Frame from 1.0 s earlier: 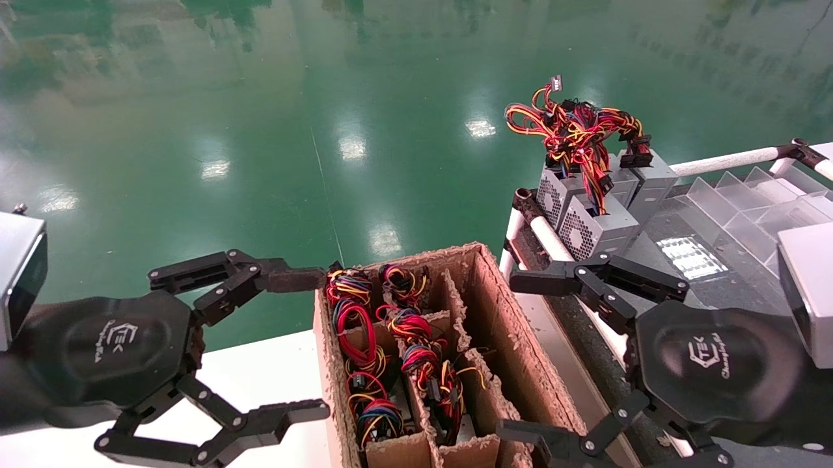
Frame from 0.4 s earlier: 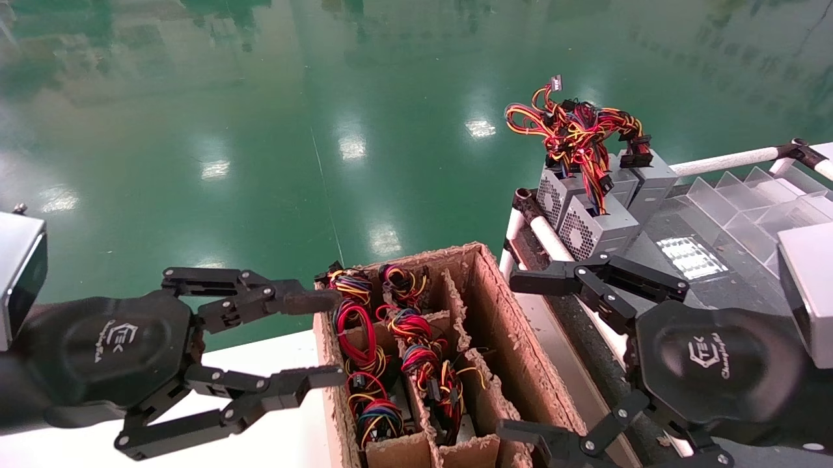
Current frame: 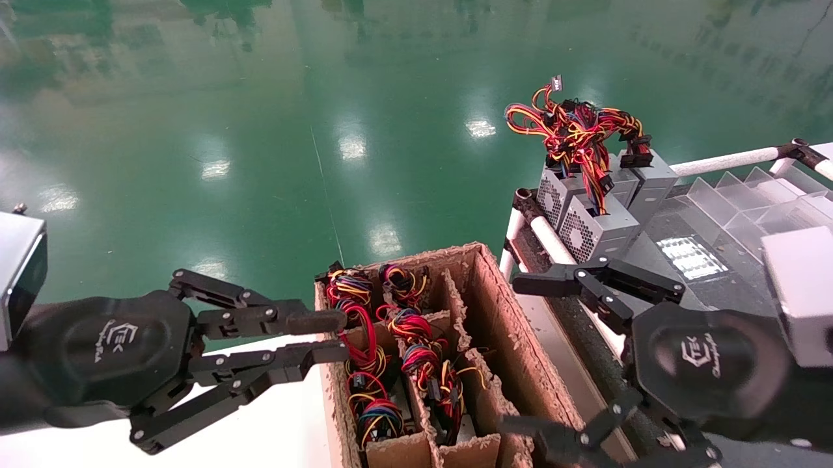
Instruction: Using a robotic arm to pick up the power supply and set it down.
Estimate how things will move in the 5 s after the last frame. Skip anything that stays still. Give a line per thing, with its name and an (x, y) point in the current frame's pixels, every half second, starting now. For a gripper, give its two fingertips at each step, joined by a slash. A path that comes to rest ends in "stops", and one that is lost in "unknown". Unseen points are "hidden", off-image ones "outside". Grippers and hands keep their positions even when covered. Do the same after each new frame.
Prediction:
grey power supply with cable bundle: (448, 406) (448, 406) (448, 406) (448, 406) (448, 406) (451, 402) (467, 384) (521, 281) (635, 216) (709, 212) (700, 222)
robot's left gripper: (344, 360)/(343, 315) (346, 342)/(346, 331) (345, 350)/(345, 324) (339, 378)/(339, 302) (324, 407)/(327, 282) (316, 419)/(320, 275) stops
robot's right gripper: (507, 407)/(517, 302) (481, 393)/(494, 319) (440, 414)/(450, 345) (423, 415)/(432, 354) (413, 400)/(419, 361) (414, 382)/(416, 368) (440, 327)/(441, 320) (513, 197)/(515, 190) (659, 78)/(662, 72) (756, 88)/(761, 83) (741, 118)/(746, 114)

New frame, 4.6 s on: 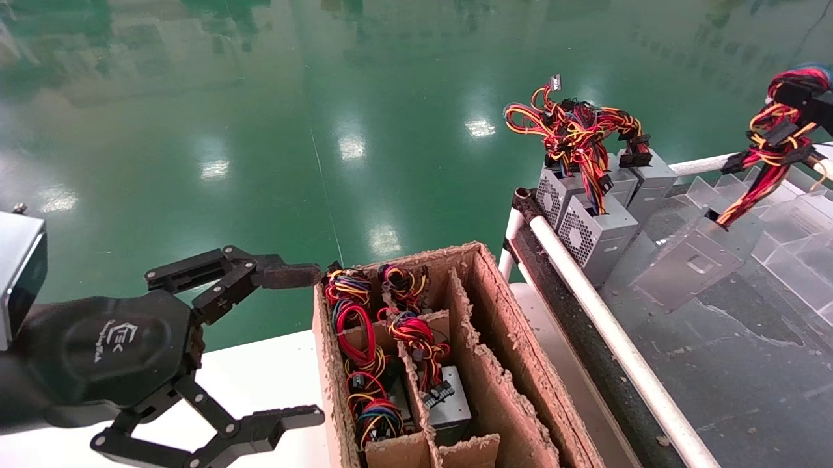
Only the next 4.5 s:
grey power supply with cable bundle: (721, 213) (695, 224) (669, 234) (656, 221) (643, 208) (635, 204) stops
robot's right gripper: (762, 93)/(767, 89) (734, 122)/(738, 119) (692, 130)/(697, 126) (653, 118)/(657, 115) (628, 106)/(632, 103) (617, 107)/(621, 103) (622, 112)/(631, 105) (641, 92)/(666, 74) (630, 85)/(671, 56) (594, 122)/(633, 80)

